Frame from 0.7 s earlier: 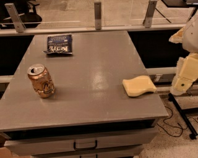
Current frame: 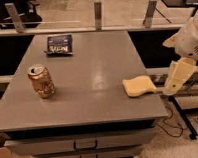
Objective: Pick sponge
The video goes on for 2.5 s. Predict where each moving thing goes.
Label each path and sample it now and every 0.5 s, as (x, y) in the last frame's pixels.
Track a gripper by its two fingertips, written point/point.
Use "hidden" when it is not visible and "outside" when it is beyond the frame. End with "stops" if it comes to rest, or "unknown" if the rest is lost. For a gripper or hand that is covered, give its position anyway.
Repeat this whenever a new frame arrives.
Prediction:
yellow sponge: (139, 86) (139, 86) (139, 86) (139, 86) (138, 82) (125, 71)
robot gripper: (167, 93)/(163, 44) (155, 98)/(151, 54) (147, 100)/(143, 63) (141, 98)/(139, 72) (139, 91)/(137, 73) (127, 79)/(125, 62)

